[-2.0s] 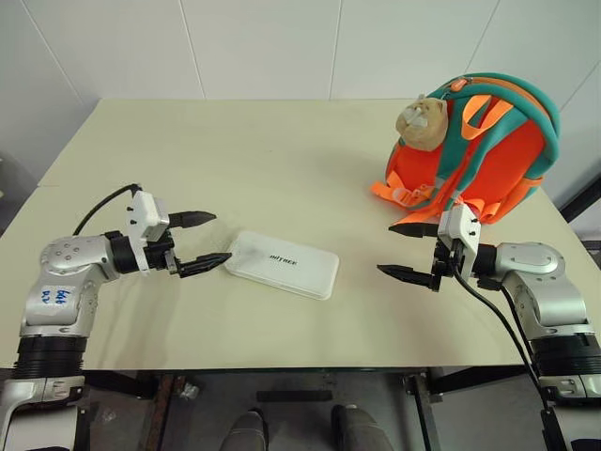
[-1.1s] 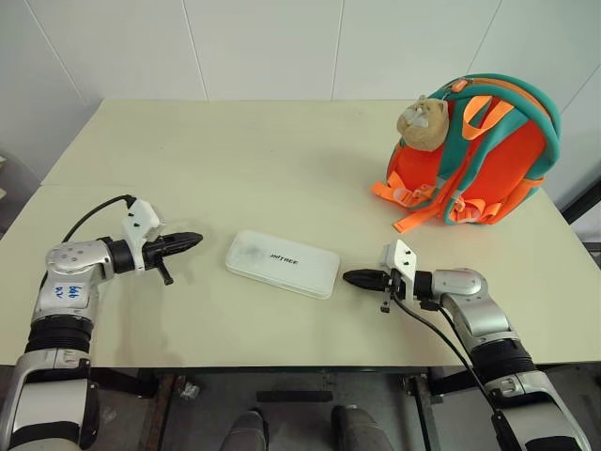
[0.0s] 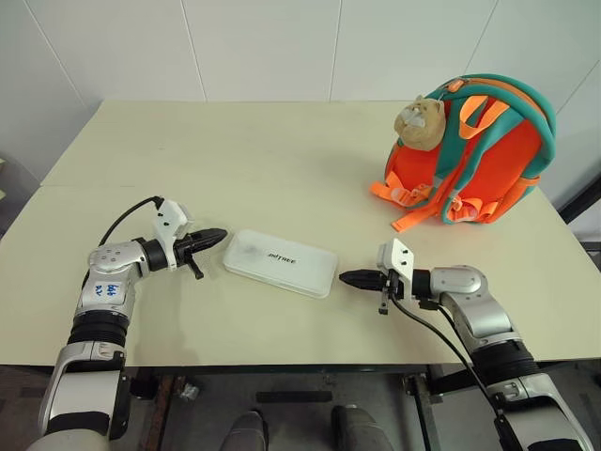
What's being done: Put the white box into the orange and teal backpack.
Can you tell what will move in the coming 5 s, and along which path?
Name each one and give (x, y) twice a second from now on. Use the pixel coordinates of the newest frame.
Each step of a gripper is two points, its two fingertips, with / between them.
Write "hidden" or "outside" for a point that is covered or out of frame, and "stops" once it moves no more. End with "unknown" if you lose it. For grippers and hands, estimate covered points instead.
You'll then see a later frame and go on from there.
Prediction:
white box: (282, 264) (286, 266) (301, 269) (313, 273) (322, 275) (322, 275) (322, 275) (320, 277) (318, 279) (310, 273) (288, 288)
orange and teal backpack: (474, 152) (474, 152) (474, 152) (474, 152) (474, 152) (475, 154) (481, 159) (485, 160) (485, 158) (483, 157) (472, 152)
tan plush zipper charm: (422, 124) (422, 124) (422, 124) (422, 124) (422, 124) (423, 126) (431, 132) (435, 132) (436, 131) (433, 130) (420, 126)
left gripper: (226, 231)/(227, 234) (238, 244)/(238, 247) (235, 253)/(239, 259) (228, 261)/(237, 272) (227, 265)/(240, 276) (263, 280)/(272, 277) (280, 276)/(291, 269) (286, 276)/(297, 269) (286, 283)/(296, 281) (277, 283)/(285, 281) (258, 310)/(267, 311)
right gripper: (339, 275)/(339, 278) (341, 276)/(341, 279) (366, 266)/(363, 277) (389, 255)/(380, 278) (396, 251)/(386, 283) (379, 273)/(373, 305) (377, 276)/(368, 310) (377, 281)/(367, 316) (394, 276)/(383, 309) (437, 254)/(419, 282) (488, 162)/(453, 182)

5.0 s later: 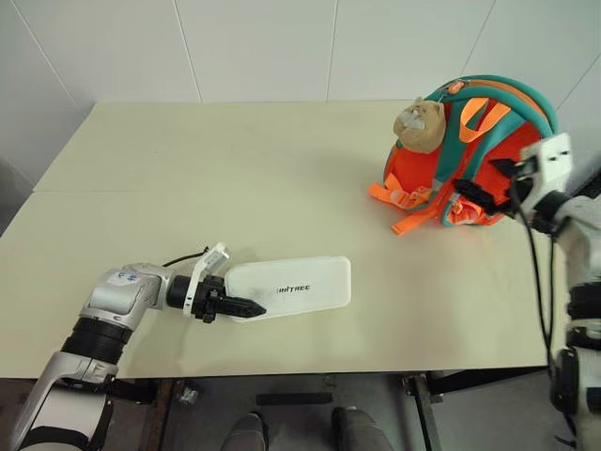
white box: (288, 288) (269, 272) (244, 237) (198, 212) (196, 213) (221, 204) (255, 184) (257, 181) (270, 190) (314, 178) (361, 190)
orange and teal backpack: (472, 152) (467, 148) (451, 153) (399, 182) (401, 202) (404, 210) (406, 215) stops
tan plush zipper charm: (420, 126) (412, 120) (384, 130) (336, 173) (357, 202) (348, 208) (350, 213) (351, 213) (352, 217) (347, 214) (341, 214)
left gripper: (258, 310)/(267, 311) (247, 300)/(255, 299) (227, 271)/(235, 269) (183, 252)/(191, 249) (179, 255)/(186, 252) (198, 243)/(206, 243) (225, 219)/(232, 220) (227, 212)/(234, 213) (234, 210)/(240, 213) (279, 195)/(285, 198) (330, 205)/(333, 210)
right gripper: (488, 162)/(453, 182) (433, 163)/(406, 170) (383, 178)/(377, 181) (362, 217)/(356, 222) (403, 248)/(400, 255) (387, 265)/(383, 271) (385, 274)/(382, 280) (394, 278)/(392, 284) (392, 281)/(389, 287) (383, 282)/(380, 288) (375, 284)/(372, 289)

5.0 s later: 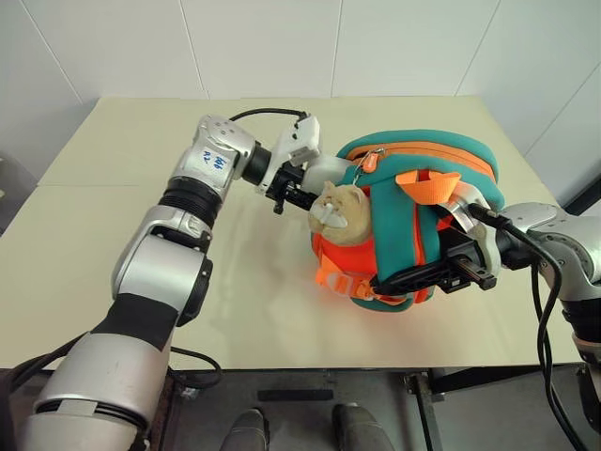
white box: (361, 190) (377, 197) hidden hidden hidden hidden hidden hidden hidden hidden hidden
orange and teal backpack: (406, 216) (408, 220) (406, 220) (404, 220) (405, 221) (405, 220) (402, 223) (388, 219) (385, 216) (382, 213) (378, 210)
tan plush zipper charm: (341, 214) (342, 218) (339, 218) (337, 216) (344, 218) (347, 214) (338, 222) (266, 192) (270, 213) (275, 235) (277, 252)
left gripper: (330, 205)/(333, 210) (339, 202)/(341, 212) (327, 173)/(319, 209) (298, 156)/(297, 199) (324, 209)/(318, 259) (347, 192)/(353, 241) (331, 213)/(332, 232) (257, 179)/(255, 197) (249, 199)/(250, 224) (240, 219)/(245, 251) (229, 225)/(239, 263)
right gripper: (375, 284)/(372, 289) (375, 289)/(372, 295) (371, 288)/(368, 294) (368, 287)/(365, 292) (366, 284)/(363, 289) (364, 281)/(362, 287) (362, 282)/(360, 288) (362, 284)/(360, 289) (381, 266)/(374, 284) (399, 248)/(389, 279) (430, 232)/(416, 272)

